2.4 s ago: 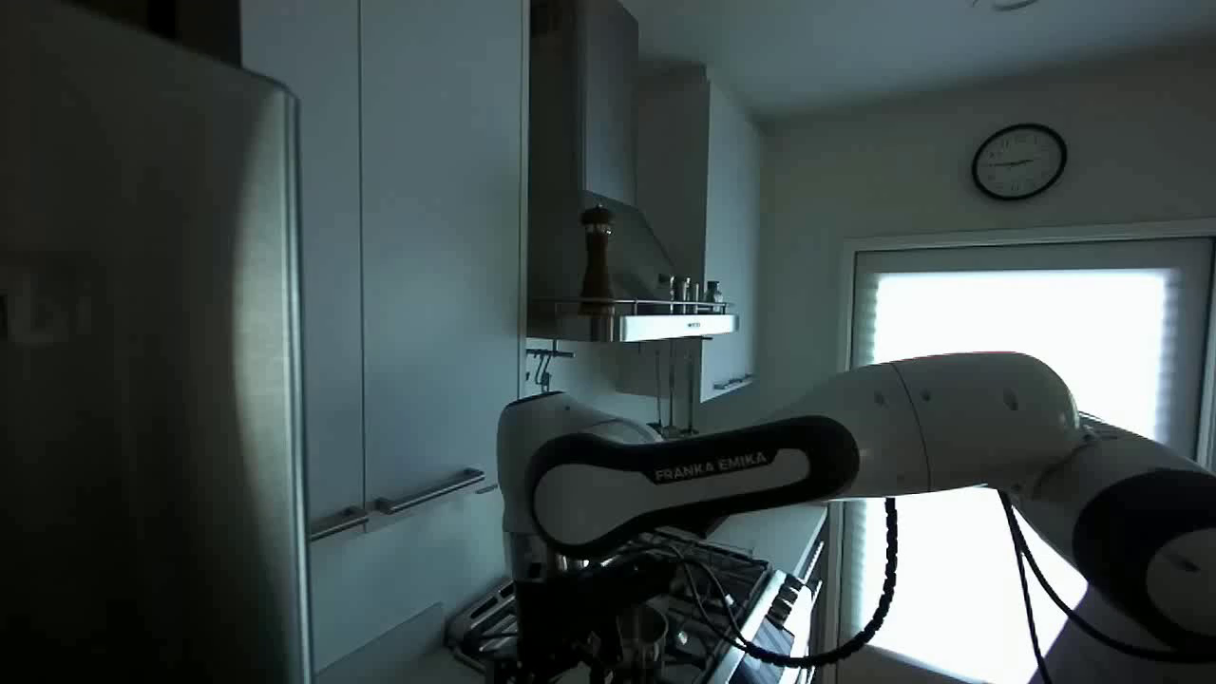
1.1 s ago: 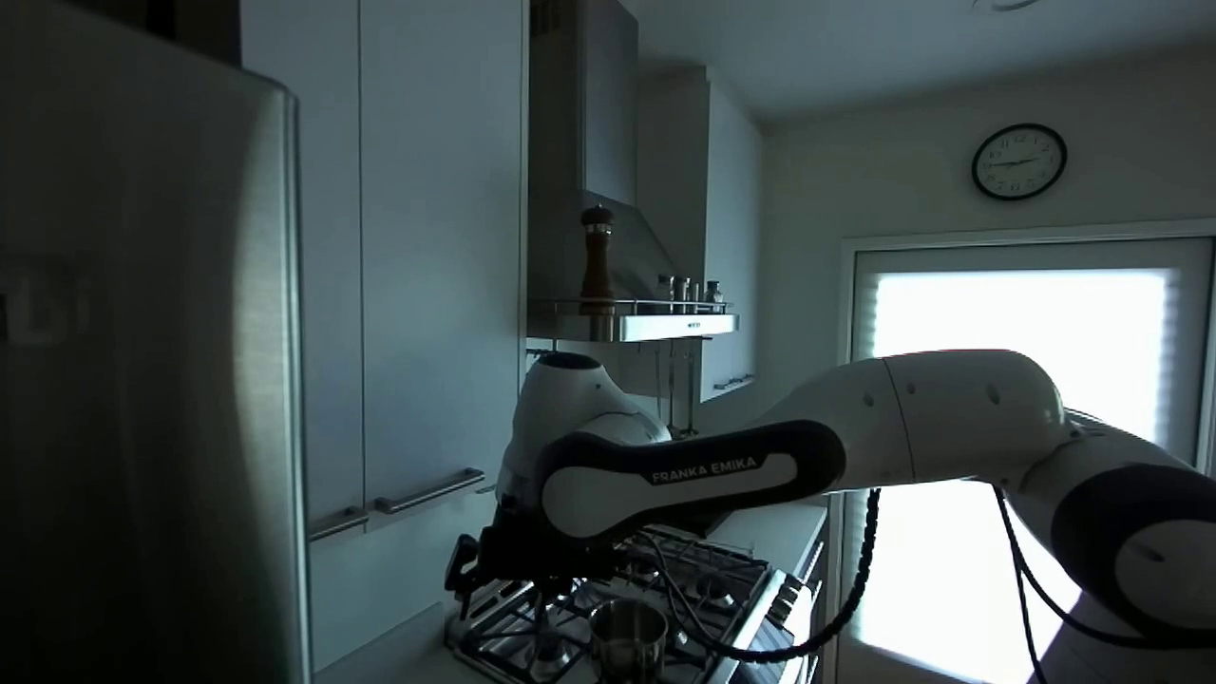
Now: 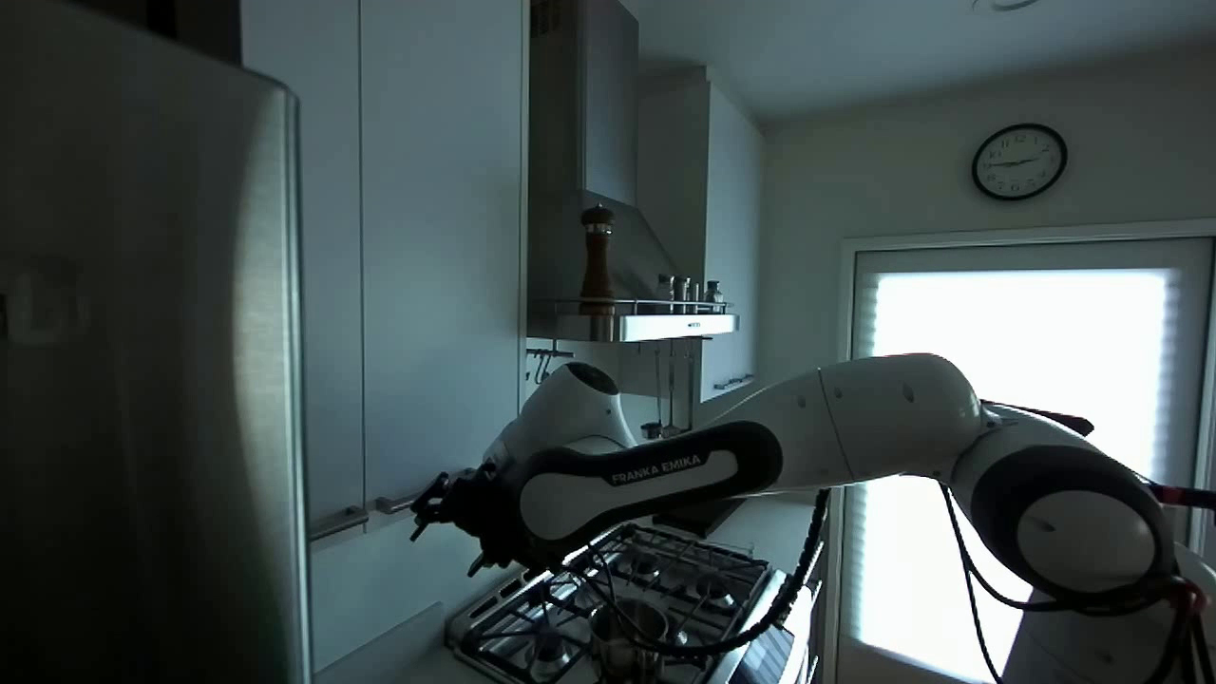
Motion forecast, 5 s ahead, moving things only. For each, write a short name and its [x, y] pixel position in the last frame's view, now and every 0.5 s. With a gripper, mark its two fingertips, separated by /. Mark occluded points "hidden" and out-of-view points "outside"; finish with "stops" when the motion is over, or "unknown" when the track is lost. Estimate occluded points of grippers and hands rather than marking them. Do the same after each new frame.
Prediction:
grey cabinet door: [445, 243] [445, 243] [445, 243] [445, 243] [445, 243] [445, 243] [447, 245] [452, 246] [462, 249] [478, 251] [492, 253]
gripper: [471, 569]/[418, 538] [468, 549]/[423, 510] [456, 537]/[416, 492] [443, 535]/[407, 488] [444, 542]/[410, 495] [456, 539]/[422, 494] [461, 541]/[424, 499] [467, 551]/[424, 512] [491, 547]/[443, 514] [520, 545]/[471, 517] [538, 544]/[490, 517]

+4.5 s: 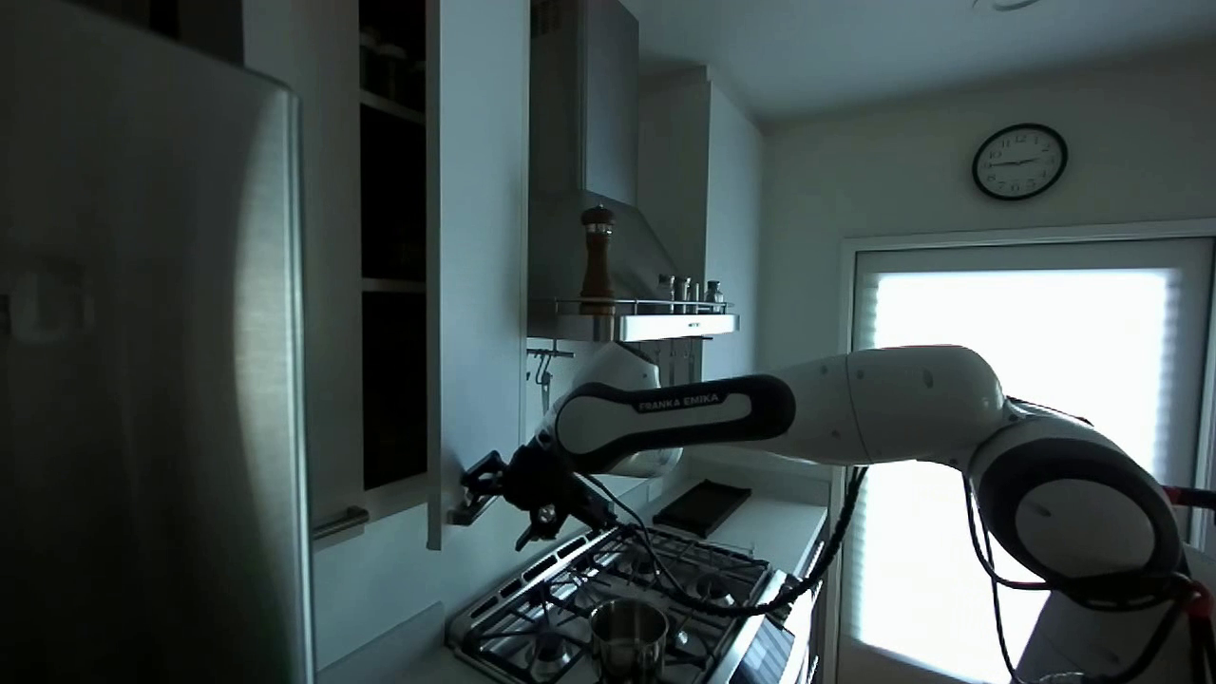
grey cabinet door: [477, 251] [491, 253] [495, 253] [511, 254] [528, 255] [542, 253] stops
gripper: [518, 545]/[469, 517] [538, 544]/[489, 517] [541, 541]/[492, 516] [570, 527]/[523, 504] [585, 531]/[540, 509] [598, 525]/[554, 505] [602, 518]/[560, 495] [606, 494]/[569, 469] [627, 476]/[591, 450] [634, 469]/[598, 442] [659, 448]/[628, 430]

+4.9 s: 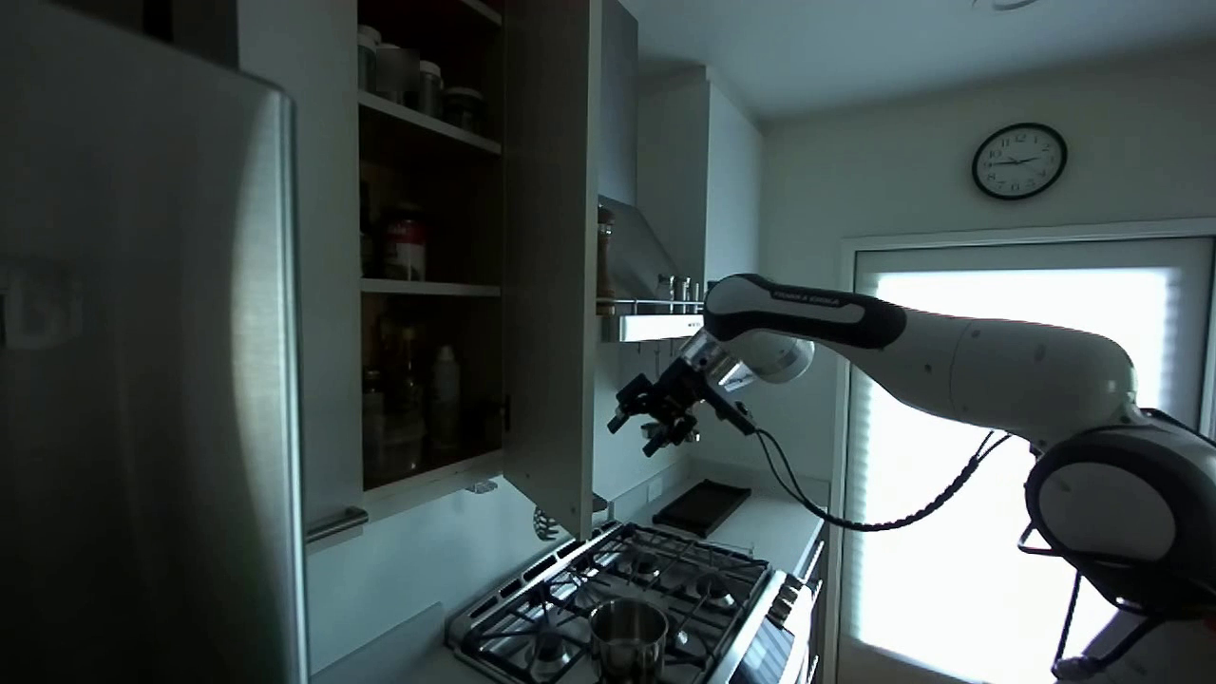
gripper: [646, 454]/[613, 433] [675, 432]/[648, 418] [679, 422]/[656, 414] [677, 416]/[656, 411] [666, 416]/[653, 415] [630, 424]/[641, 438] [561, 431]/[585, 464] [543, 433]/[567, 468] [523, 414]/[532, 450] [494, 421]/[488, 466] [474, 442]/[462, 494]

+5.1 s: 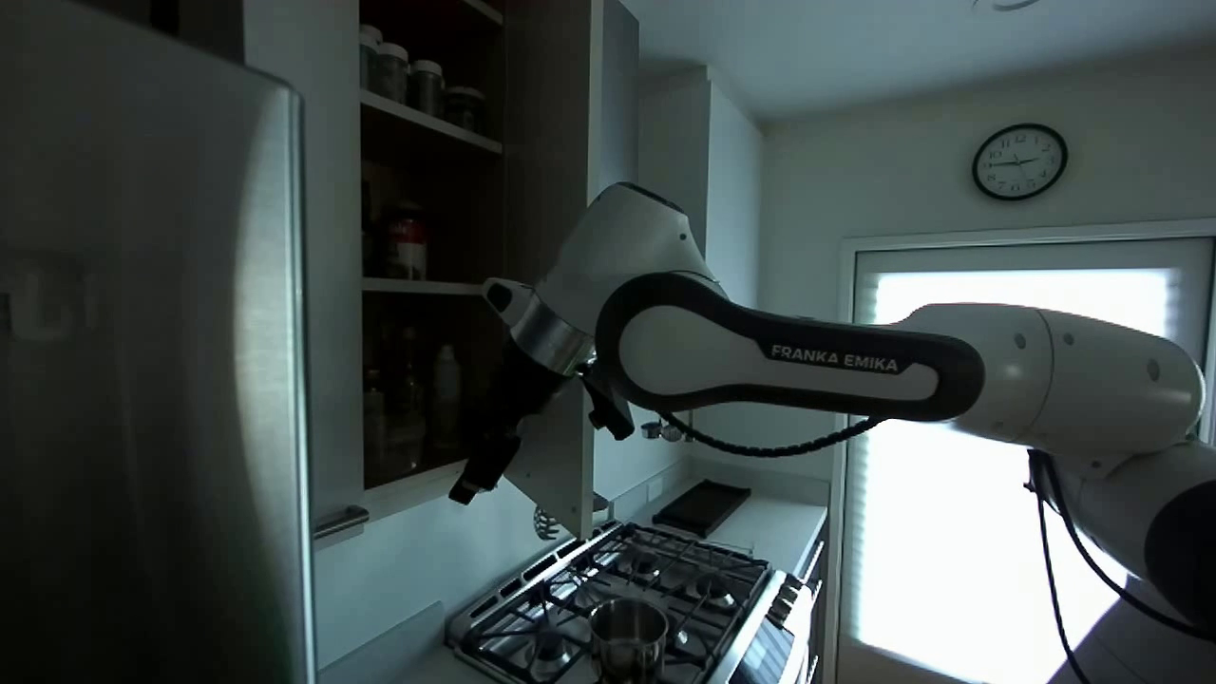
gripper: [472, 443]/[461, 495] [491, 435]/[471, 486] [538, 422]/[505, 467] [566, 425]/[529, 468] [582, 424]/[547, 467] [589, 422]/[556, 464] [533, 428]/[500, 479] [491, 430]/[459, 488] [485, 426]/[456, 483] [451, 407]/[434, 464] [420, 407]/[422, 461]

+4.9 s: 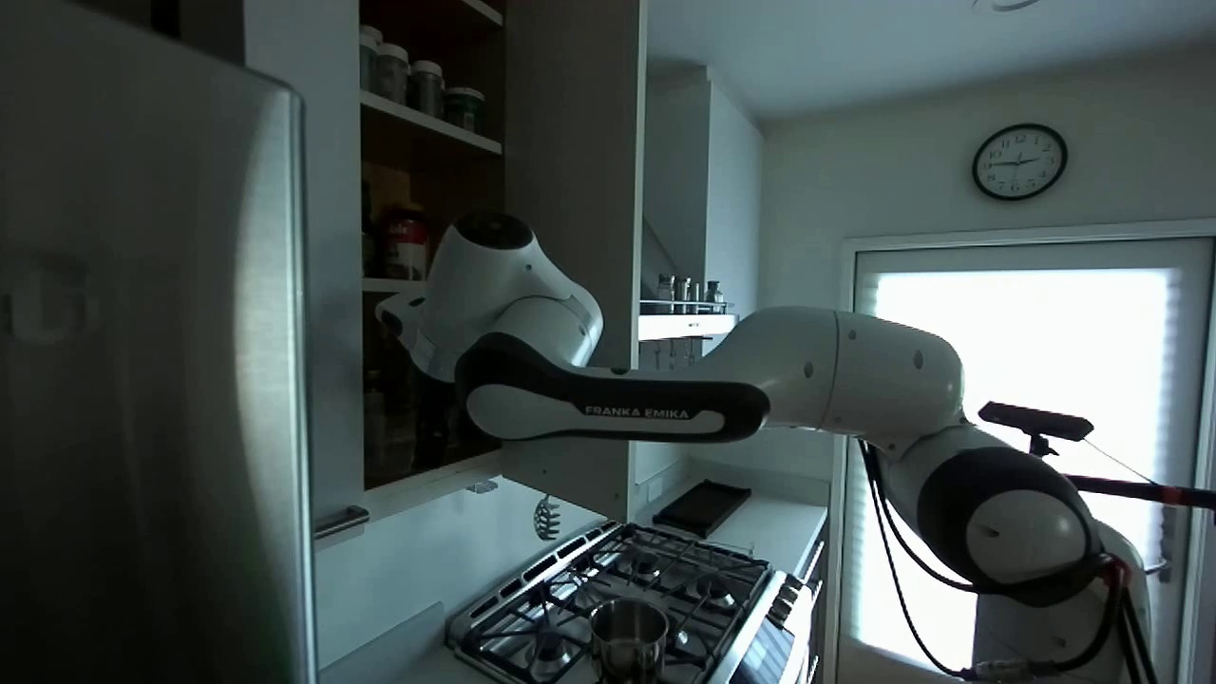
clear plastic container: [393, 445] [393, 445] [393, 445] [393, 445] [394, 444] [396, 443] [400, 438] [409, 419] [419, 400] [440, 423] [458, 477]
gripper: [424, 407]/[422, 462] [409, 404]/[421, 454] [411, 405]/[423, 455] [414, 410]/[428, 457] [410, 415]/[424, 460] [400, 431]/[415, 474] [401, 443]/[408, 461] [408, 433]/[409, 438] [424, 417]/[425, 422] [443, 442]/[442, 447] [450, 496]/[449, 501]

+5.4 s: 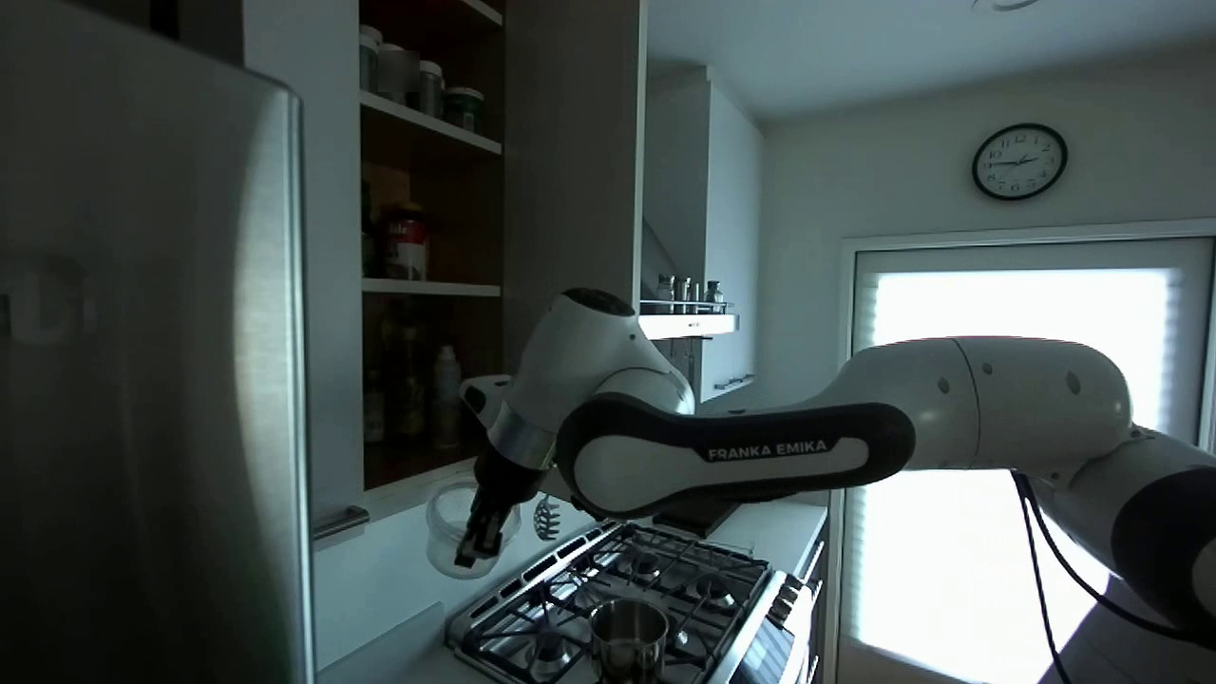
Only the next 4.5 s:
clear plastic container: [469, 528] [498, 603] [522, 655] [530, 667] hidden hidden hidden hidden hidden hidden
gripper: [466, 552]/[465, 558] [492, 631]/[490, 637] outside outside outside outside outside outside outside outside

